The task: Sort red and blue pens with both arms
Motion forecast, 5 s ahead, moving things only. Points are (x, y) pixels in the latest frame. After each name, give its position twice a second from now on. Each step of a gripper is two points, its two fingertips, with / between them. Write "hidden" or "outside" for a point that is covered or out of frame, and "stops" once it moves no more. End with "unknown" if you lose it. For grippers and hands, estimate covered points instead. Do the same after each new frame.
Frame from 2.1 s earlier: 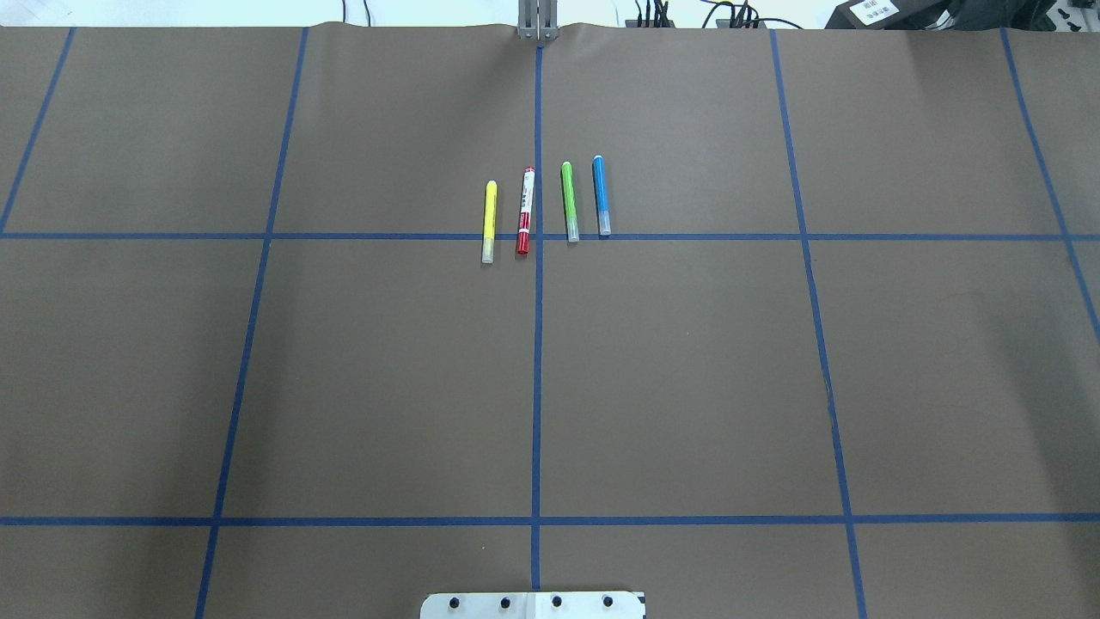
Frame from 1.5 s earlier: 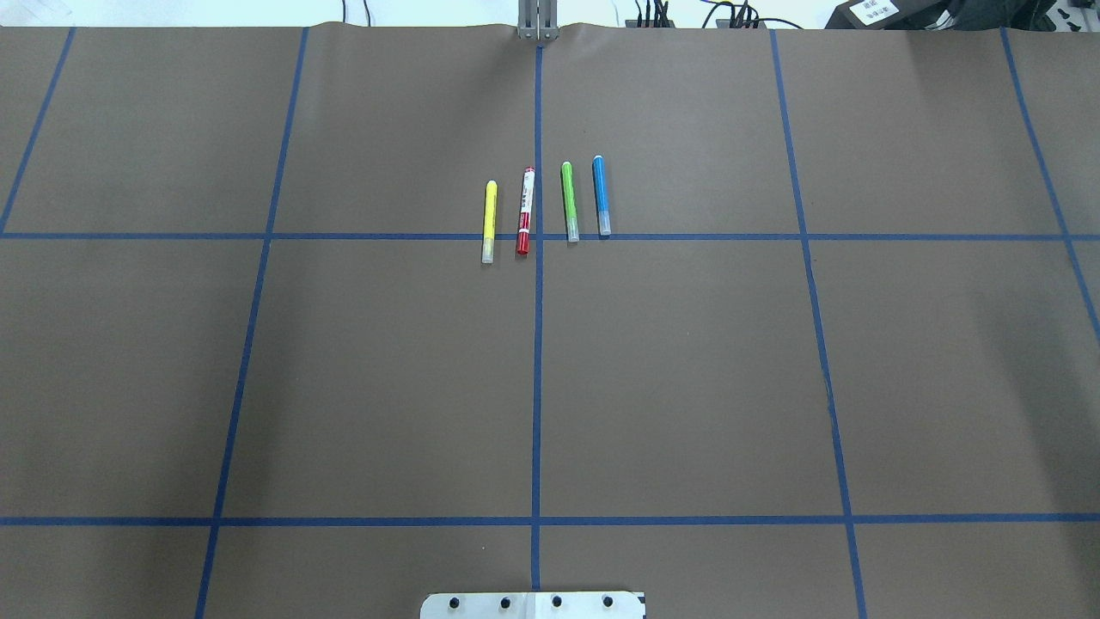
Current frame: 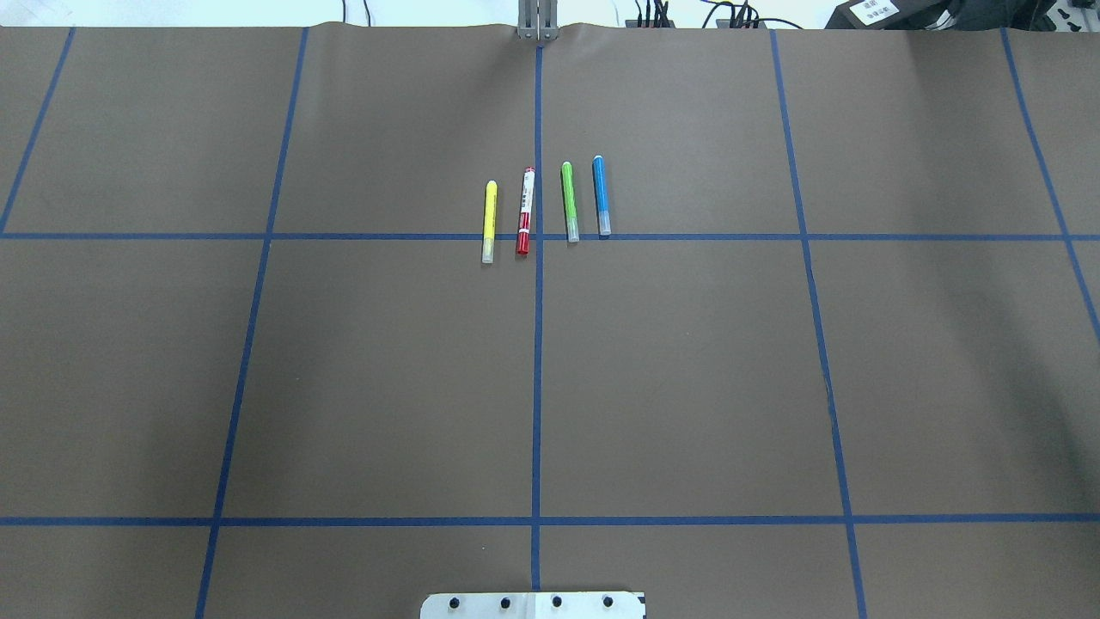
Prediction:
left gripper: outside (0, 187)/(45, 189) (73, 189)/(135, 192) (243, 196)/(319, 197) (416, 206)/(489, 204) (471, 217)/(532, 217) (491, 230)/(539, 231) (502, 241)/(542, 243) (511, 249)/(541, 251) stops
right gripper: outside (1028, 203)/(1076, 195) (944, 196)/(1013, 190) (888, 199)/(958, 195) (860, 204)/(931, 200) (859, 206)/(929, 203) stops

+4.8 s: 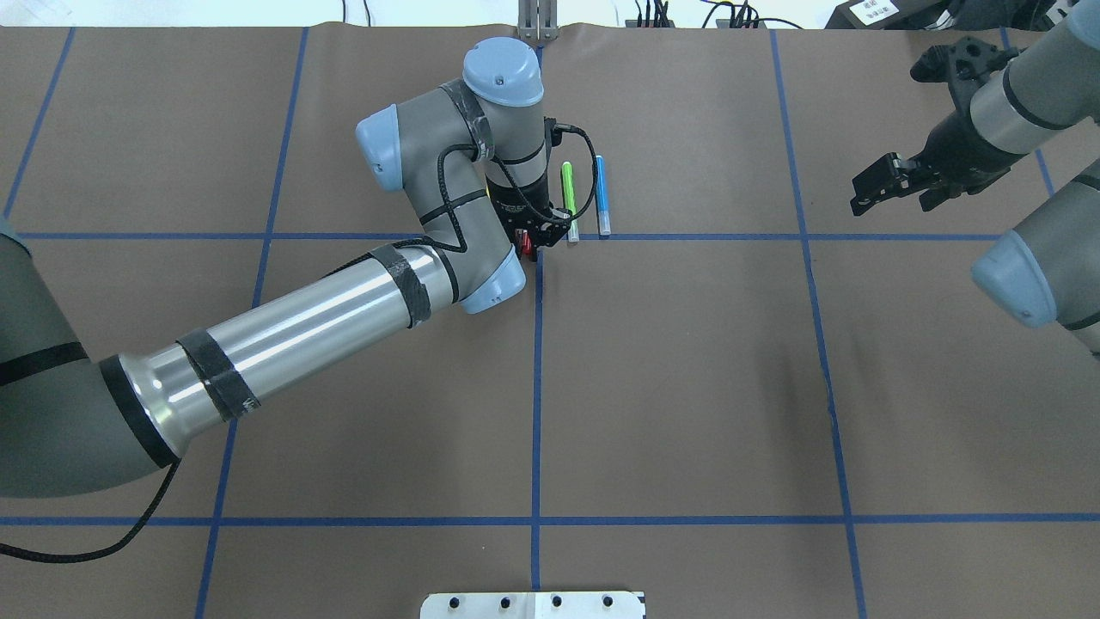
red and white marker: (526, 212) (533, 205) (542, 196) (520, 206) (453, 231) (310, 275) (150, 324) (36, 359) hidden hidden hidden
left gripper: (516, 253)/(533, 254) (523, 248)/(541, 249) (532, 242)/(550, 244) (508, 255)/(527, 256) (432, 286)/(451, 289) (266, 339)/(284, 346) (98, 394)/(110, 405) (0, 430)/(0, 442) outside outside outside

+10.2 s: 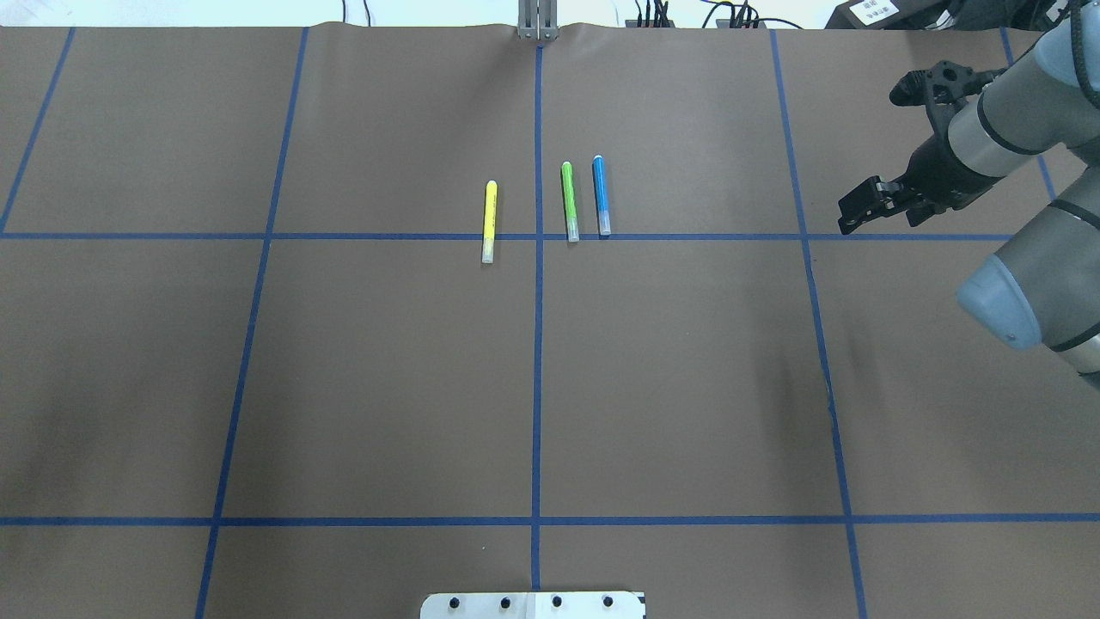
right gripper: (844, 230)/(914, 224) (842, 230)/(912, 222) (825, 228)/(896, 222) (769, 222)/(840, 220) (679, 204)/(748, 203) (588, 187)/(656, 186) (595, 194)/(647, 194) (583, 205)/(626, 205) (568, 209)/(609, 209) (569, 214)/(607, 210) (572, 218)/(608, 210)

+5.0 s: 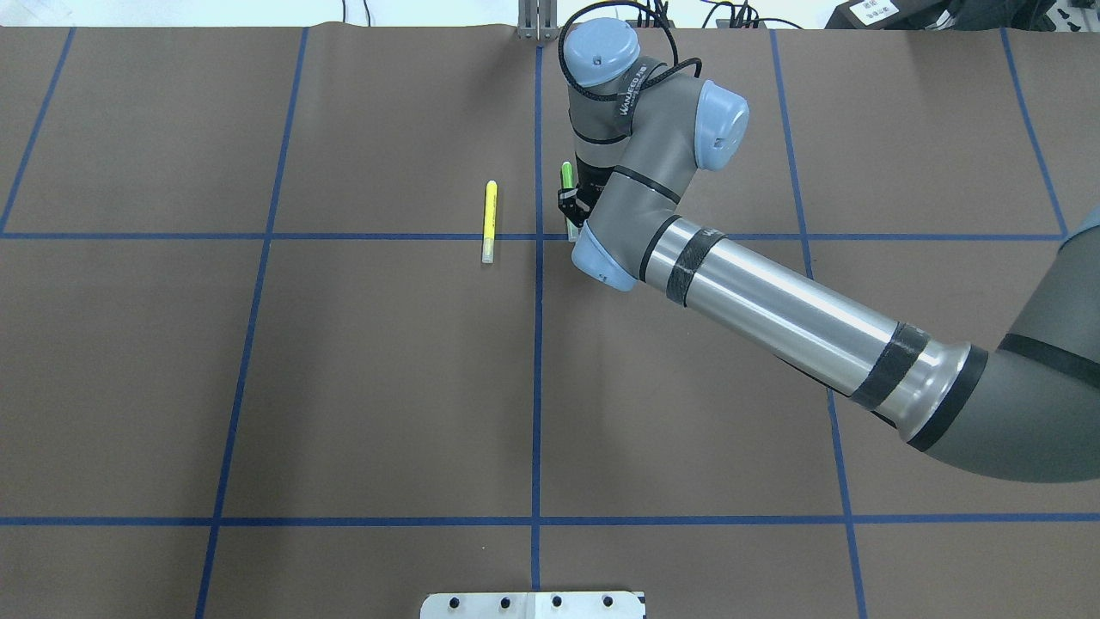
right gripper: (572, 218)/(608, 210) (572, 218)/(608, 210) (572, 218)/(608, 210) (571, 216)/(607, 205) (570, 214)/(606, 201) (569, 212)/(605, 196) (583, 209)/(615, 192) (597, 206)/(626, 187) (595, 204)/(623, 185) (588, 203)/(614, 184) (588, 202)/(609, 186)

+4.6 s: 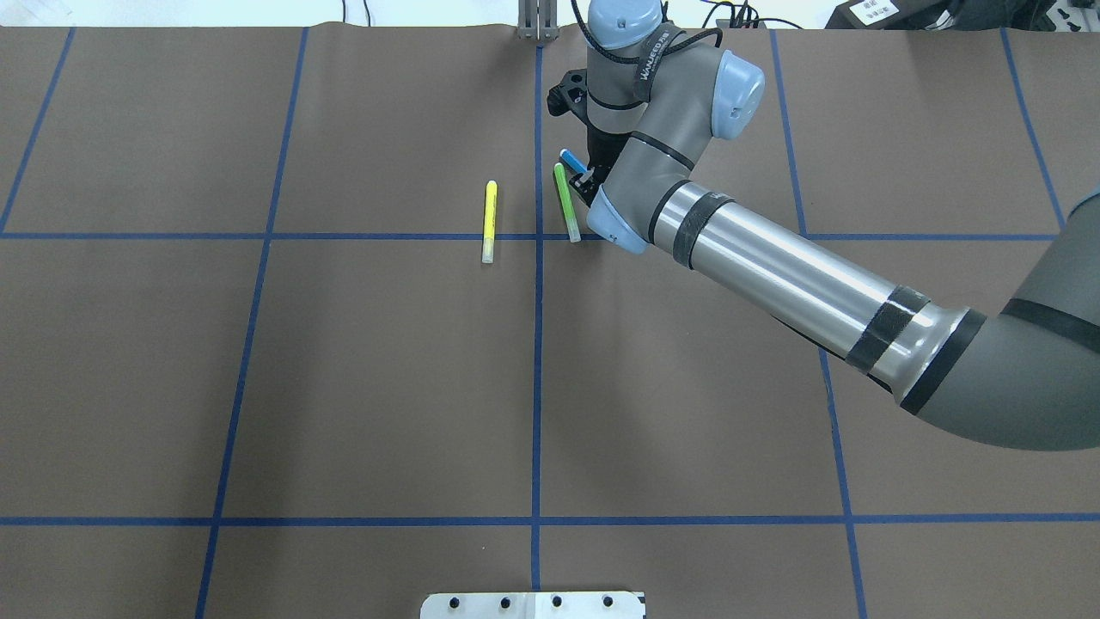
blue pen: (589, 181) (589, 181) (589, 181) (587, 178) (595, 175) (630, 177) (709, 186) (854, 203) (999, 220) hidden hidden
right gripper: (586, 203)/(612, 184) (588, 202)/(608, 186) (589, 201)/(605, 187) (588, 199)/(604, 185) (601, 199)/(617, 186) (643, 209)/(659, 195) (734, 224)/(749, 210) (901, 248)/(914, 233) (1068, 272)/(1079, 255) outside outside

